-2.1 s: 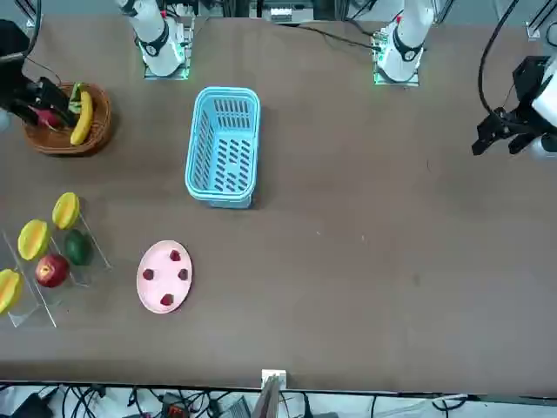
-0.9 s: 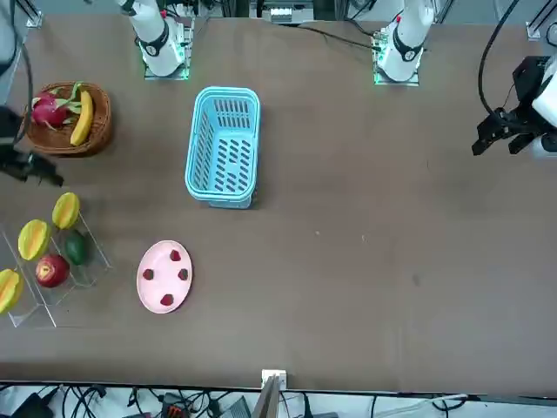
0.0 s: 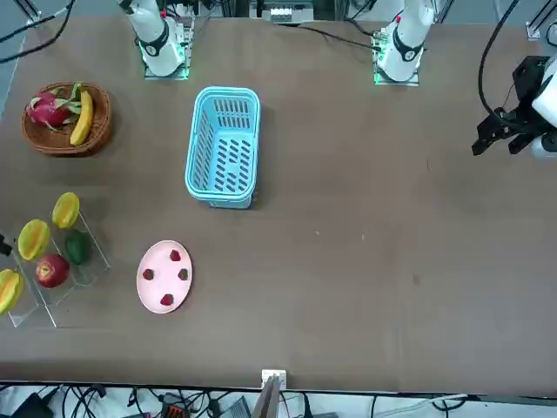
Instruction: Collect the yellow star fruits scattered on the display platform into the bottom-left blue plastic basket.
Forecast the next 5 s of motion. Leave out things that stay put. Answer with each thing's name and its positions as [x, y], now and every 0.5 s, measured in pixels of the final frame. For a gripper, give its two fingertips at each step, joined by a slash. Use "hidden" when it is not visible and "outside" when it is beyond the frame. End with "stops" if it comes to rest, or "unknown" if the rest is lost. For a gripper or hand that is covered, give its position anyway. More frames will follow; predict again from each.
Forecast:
yellow star fruit: [6, 291] [6, 291] [6, 291] [6, 291] [6, 291] [6, 291] [6, 293] [7, 287] [13, 262] [61, 216] [136, 181]
left gripper: [10, 252]/[0, 244] [6, 269]/[0, 261] [2, 273]/[0, 265] [6, 277]/[0, 271] [10, 280]/[0, 275] [12, 282]/[0, 279] [12, 284]/[0, 283] [12, 275]/[1, 276] [20, 248]/[6, 251] [69, 203]/[55, 206] [141, 169]/[128, 170]

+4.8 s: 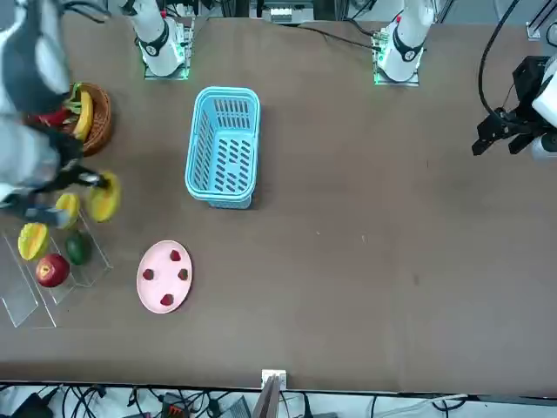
yellow star fruit: [104, 196] [168, 165] [210, 149] [238, 146] [236, 147] [233, 148] stops
left gripper: [109, 184]/[96, 185] [173, 153]/[161, 155] [218, 133]/[203, 139] [218, 138]/[193, 135] [151, 167]/[127, 163] [84, 196]/[60, 190] [34, 223]/[12, 215] [34, 236]/[17, 228] [36, 237]/[21, 230] [39, 239]/[26, 232] [37, 238]/[27, 233]

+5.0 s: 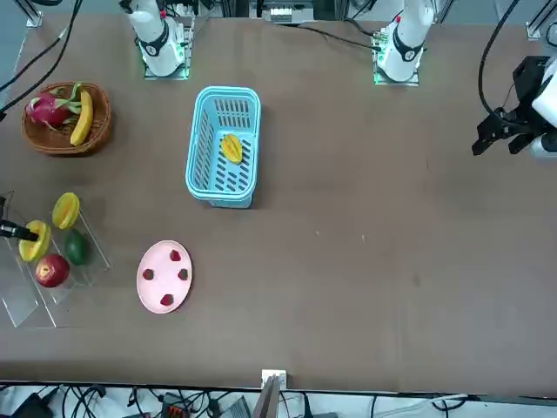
yellow star fruit: [231, 148] [231, 148] [231, 148] [231, 148] [231, 148] [236, 145] [241, 141] stops
yellow star fruit: [35, 240] [40, 229] [62, 212] [107, 189] [175, 158] [211, 163] [237, 180] stops
left gripper: [37, 238]/[27, 233] [42, 223]/[31, 221] [63, 209]/[52, 206] [108, 188]/[98, 182] [179, 160]/[170, 150] [204, 148]/[189, 134] [213, 141]/[191, 125] [154, 173]/[132, 154] [84, 198]/[57, 183] [53, 213]/[30, 201] [61, 225]/[43, 209]

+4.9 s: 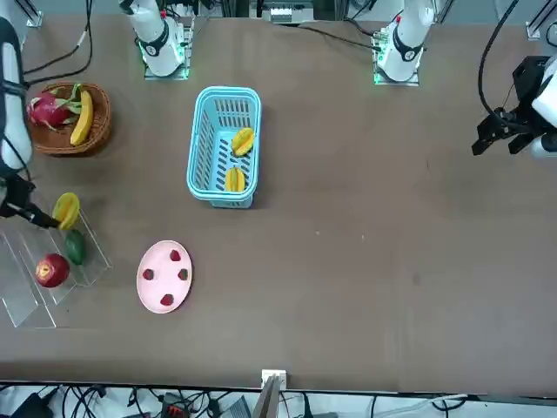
yellow star fruit: [66, 211] [66, 211] [66, 211] [66, 211] [66, 211] [66, 210] [64, 208] [68, 198] [64, 174] [121, 152] [181, 139]
left gripper: [59, 225]/[40, 210] [67, 226]/[51, 208] [69, 220]/[58, 207] [68, 214]/[59, 207] [68, 214]/[59, 207] [69, 214]/[59, 207] [67, 211]/[57, 205] [70, 201]/[60, 194] [64, 178]/[56, 172] [121, 157]/[113, 148] [185, 142]/[175, 132]

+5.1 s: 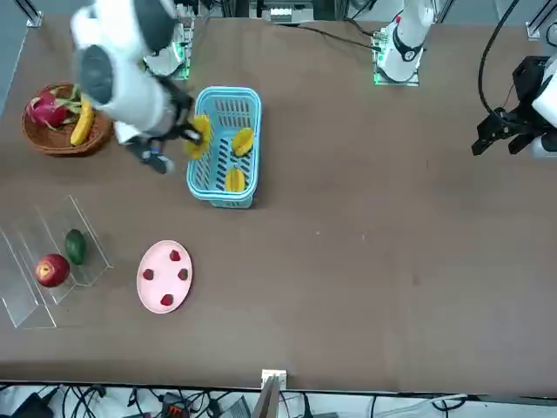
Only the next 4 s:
yellow star fruit: [197, 137] [213, 128] [225, 152] stops
left gripper: [201, 138]/[191, 128] [221, 132]/[209, 120] [210, 137]/[191, 120] [151, 142]/[127, 125] [109, 129]/[80, 119] [99, 128]/[68, 122] [90, 127]/[55, 125] [88, 127]/[51, 125] [87, 127]/[50, 125]

